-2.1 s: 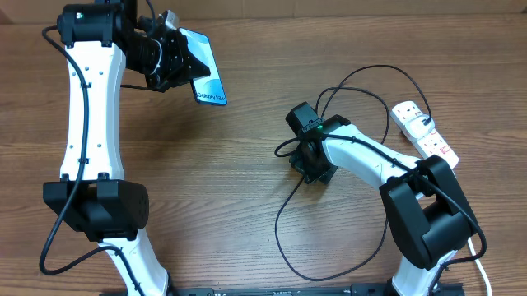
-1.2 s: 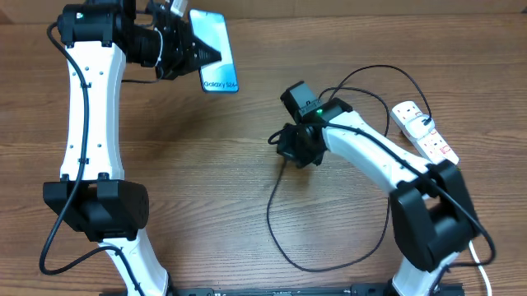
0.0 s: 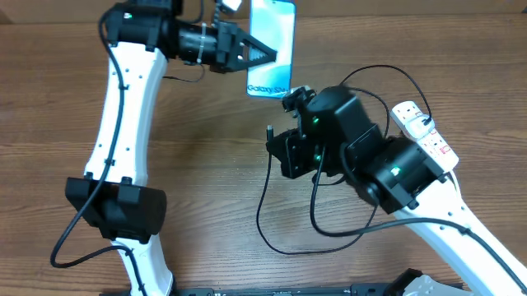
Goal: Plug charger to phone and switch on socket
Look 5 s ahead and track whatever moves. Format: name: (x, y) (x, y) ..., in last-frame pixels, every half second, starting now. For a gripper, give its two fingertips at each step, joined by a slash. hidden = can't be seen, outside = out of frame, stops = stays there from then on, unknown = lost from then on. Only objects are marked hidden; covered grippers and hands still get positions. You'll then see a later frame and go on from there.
blue-screen Galaxy phone: (271, 49) (284, 56) (287, 55) (287, 55) (288, 56) (288, 56) (288, 56) (287, 55) (285, 54) (282, 55) (283, 62)
robot's left gripper: (273, 56)/(273, 56) (284, 64)/(284, 64) (287, 63)/(287, 63) (288, 63)/(288, 63) (288, 63)/(288, 63) (288, 64)/(288, 64) (288, 64)/(288, 64) (288, 64)/(288, 64) (287, 64)/(287, 64) (284, 65)/(284, 65) (283, 72)/(283, 72)
robot's right gripper: (272, 146)/(272, 146) (281, 130)/(281, 130) (278, 129)/(278, 129) (278, 126)/(278, 126) (278, 127)/(278, 127) (276, 126)/(276, 126) (279, 125)/(279, 125) (277, 124)/(277, 124) (276, 123)/(276, 123) (274, 122)/(274, 122) (271, 110)/(280, 108)

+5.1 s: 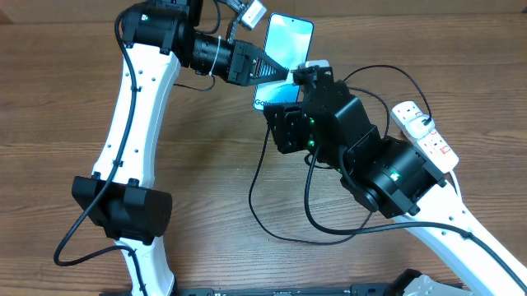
blue-screen Galaxy phone: (283, 63) (271, 90) (260, 116) (251, 131) (252, 133) (247, 140) stops
black charger cable: (339, 148) (338, 155) (337, 162) (338, 165) stops
robot's left gripper: (284, 72)/(284, 72) (266, 88)/(266, 88) (257, 121)/(257, 121) (252, 137)/(252, 137) (251, 141)/(253, 140) (233, 145)/(260, 138) (213, 143)/(248, 135) (148, 73)/(197, 60) (148, 80)/(196, 67) stops
robot's right gripper: (269, 110)/(287, 108) (274, 112)/(320, 113) (308, 102)/(353, 113) (316, 103)/(361, 116) (312, 108)/(356, 119) (308, 110)/(351, 122) (328, 109)/(370, 124) (430, 105)/(463, 135) (466, 105)/(493, 139) (446, 113)/(478, 139) (456, 121)/(488, 147)

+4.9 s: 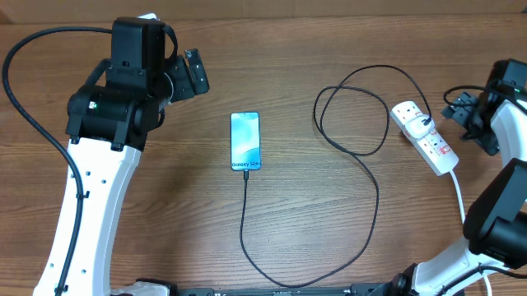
robot's right gripper: (455, 117)/(487, 143) (448, 125)/(480, 150) (441, 125)/(471, 150) (437, 131)/(467, 156) (436, 131)/(465, 156) (435, 132)/(464, 157) (434, 132)/(463, 158) (433, 133)/(461, 159) (431, 135)/(459, 161) (426, 139)/(455, 166) (439, 135)/(471, 167)

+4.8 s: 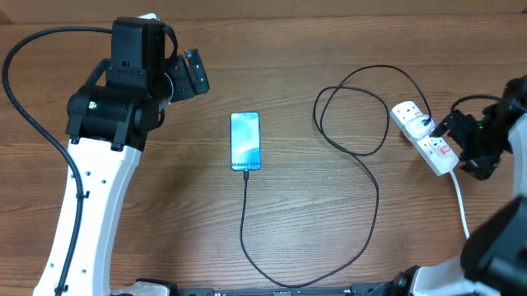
robot's right gripper: (432, 136)/(462, 166) (438, 148)/(478, 175) (423, 177)/(464, 202) (418, 186)/(458, 212) (425, 171)/(466, 196) (394, 174)/(445, 167) (366, 180)/(411, 164) (361, 172)/(406, 157) stops

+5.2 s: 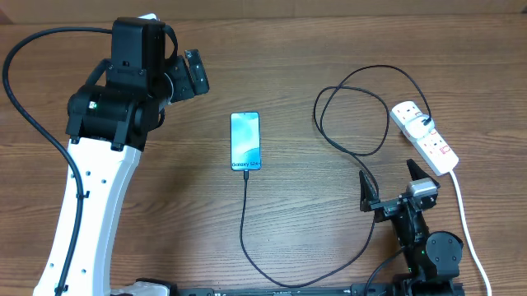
robot's left gripper: (148, 80)/(196, 67) (146, 104)/(194, 92) (160, 126)/(203, 115) (129, 157)/(176, 147) (135, 162)/(185, 162) (132, 153)/(183, 158) (131, 161)/(181, 166) (129, 160)/(180, 166) (131, 160)/(180, 165) (131, 170)/(176, 168) (129, 177)/(174, 172)

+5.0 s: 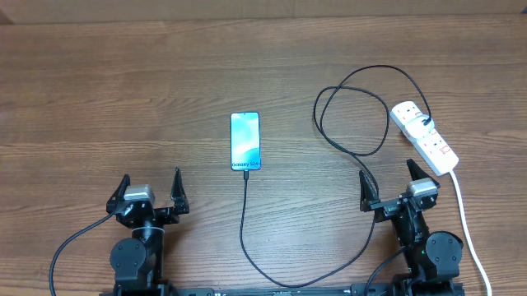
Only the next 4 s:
robot's right gripper: (363, 171)/(407, 161) (364, 171)/(407, 161) (364, 171)/(407, 161) (364, 171)/(408, 161) (373, 167)/(417, 162) stops

